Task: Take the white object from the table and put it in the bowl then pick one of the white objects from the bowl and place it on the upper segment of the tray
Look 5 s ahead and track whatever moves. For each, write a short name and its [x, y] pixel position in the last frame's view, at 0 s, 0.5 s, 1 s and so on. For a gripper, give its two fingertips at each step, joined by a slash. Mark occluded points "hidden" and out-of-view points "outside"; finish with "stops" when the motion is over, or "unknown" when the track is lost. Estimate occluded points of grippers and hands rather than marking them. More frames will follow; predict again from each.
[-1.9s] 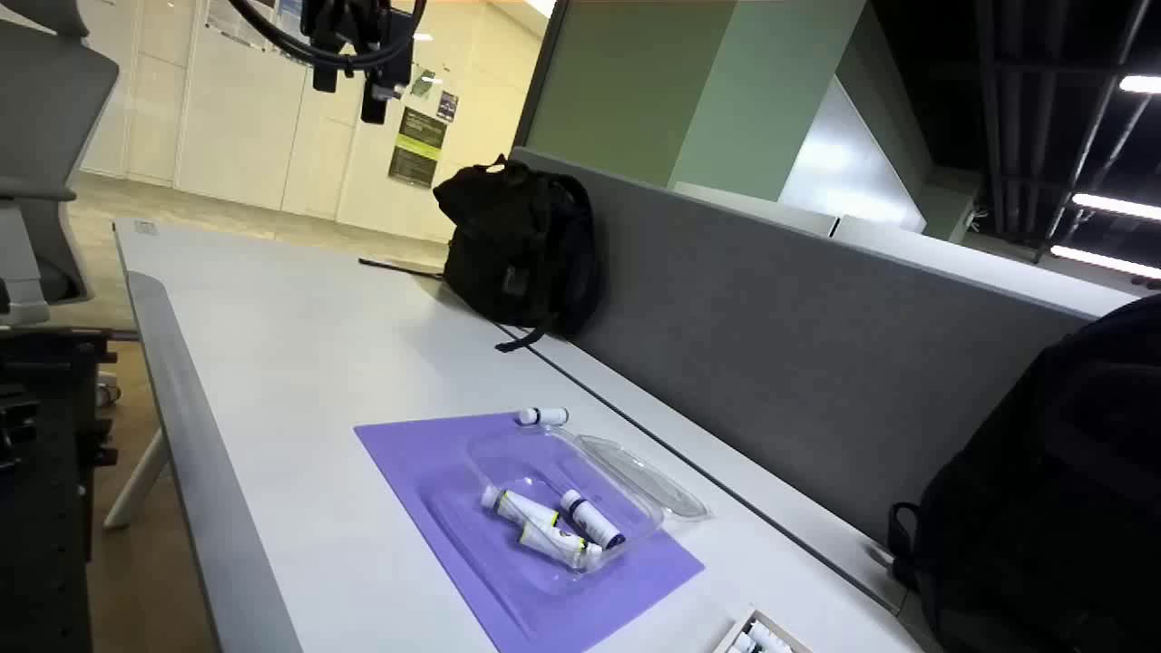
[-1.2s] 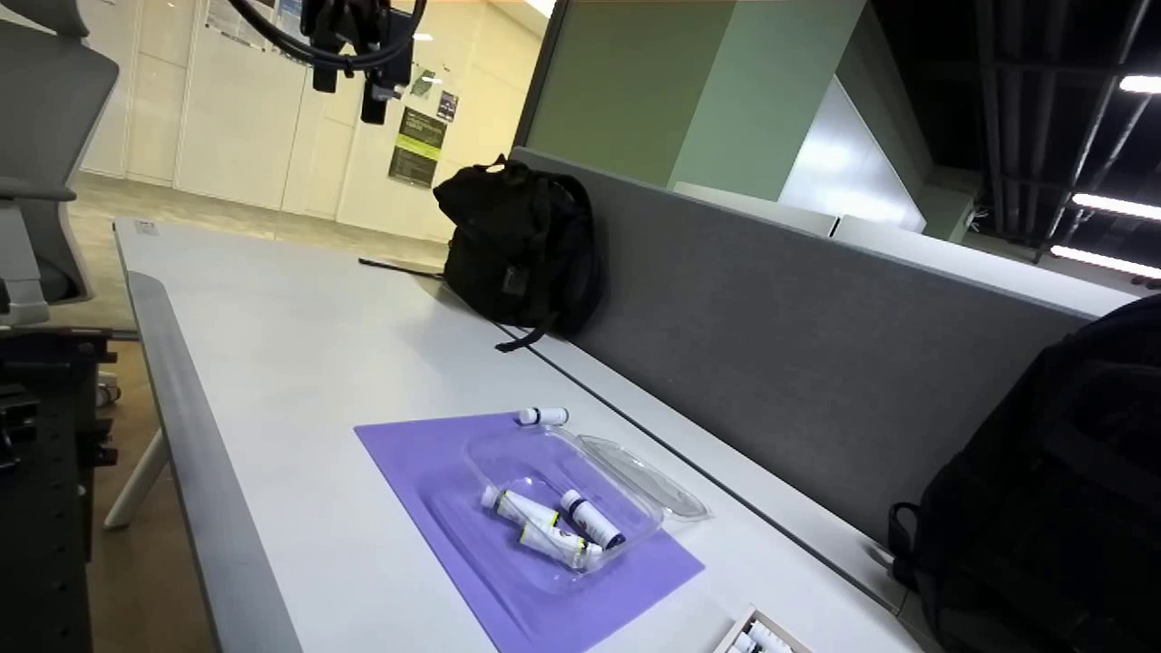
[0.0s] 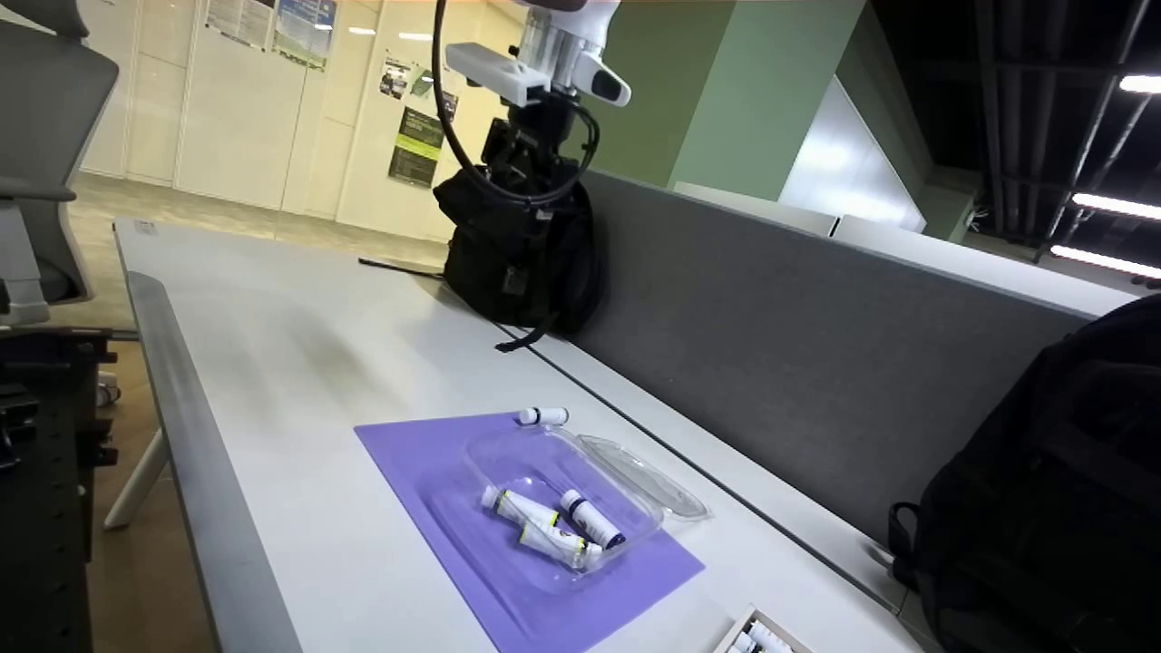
small white bottle with white cap: [542, 415] [542, 415] [542, 415] [542, 415] [542, 415] [542, 415] [543, 409] [549, 364] [554, 332] [558, 388] [530, 458]
gripper: [533, 233]/[495, 204] [537, 240]/[499, 211] [595, 332]/[558, 301] [579, 391]/[549, 360] [557, 414]/[530, 384] [555, 425]/[533, 403] [547, 420]/[539, 412] [558, 368]/[554, 360] [554, 332]/[548, 326] [566, 395]/[558, 389] [556, 426]/[542, 415]

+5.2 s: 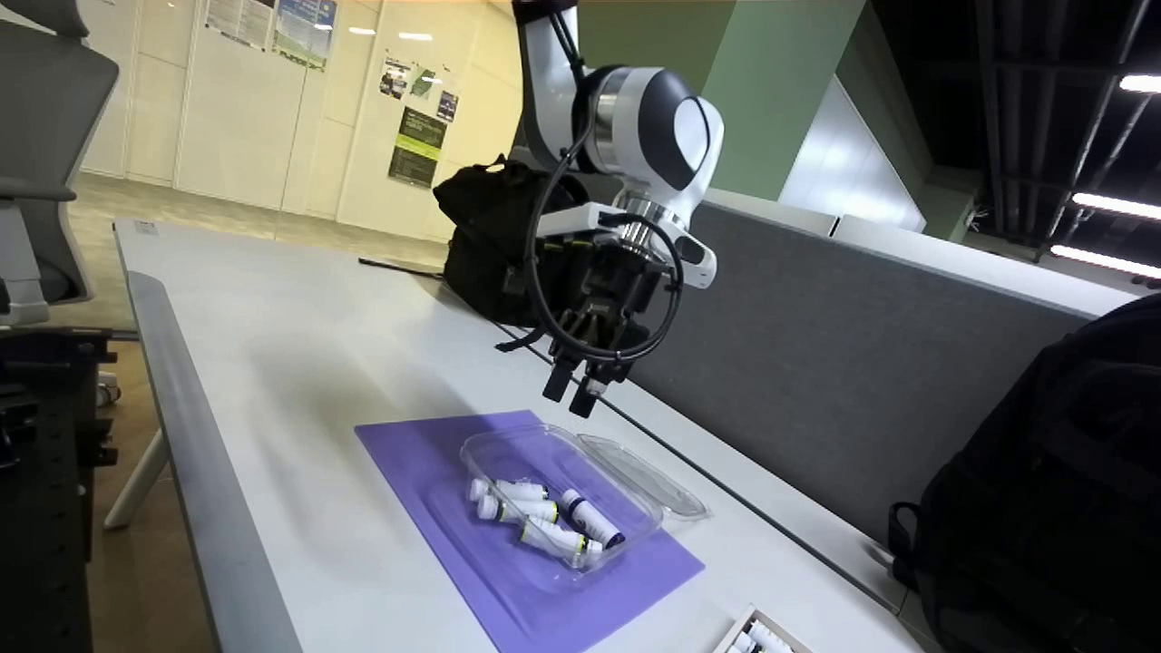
white bottle with yellow bands: [562, 541] [562, 541] [562, 541] [562, 541] [560, 535] [567, 520] [584, 497] [611, 482] [657, 486] [713, 510] [780, 559]
white bottle with yellow bands: [519, 510] [519, 510] [519, 510] [519, 510] [518, 508] [528, 516] [552, 536] [569, 551] [574, 556] stops
gripper: [578, 415]/[553, 400] [591, 408]/[554, 388] [594, 435]/[556, 412] [601, 528]/[568, 487] [572, 552]/[549, 505] [554, 543]/[543, 515] [558, 506]/[550, 492] [656, 511]/[632, 501] [702, 509]/[673, 502] [739, 525]/[707, 523] [815, 585]/[779, 589]

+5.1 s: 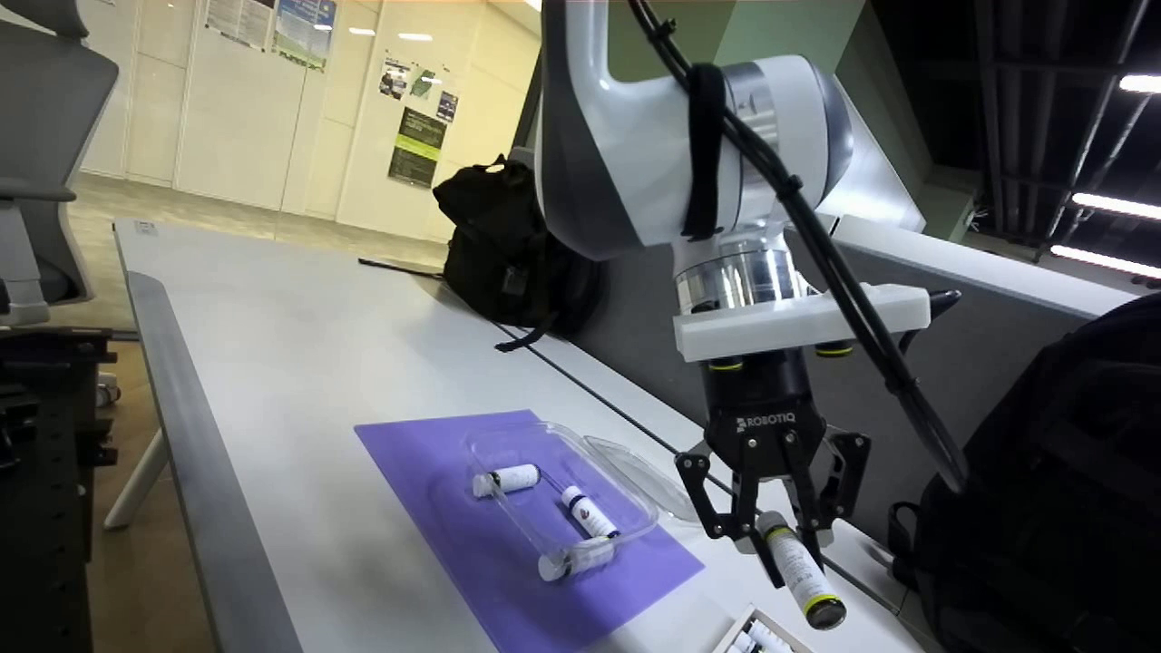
white bottle with yellow bands: [798, 571] [785, 589] [776, 609] hidden hidden hidden hidden hidden hidden hidden hidden
gripper: [811, 583]/[776, 586] [806, 580]/[776, 590] [749, 643]/outside outside outside outside outside outside outside outside outside

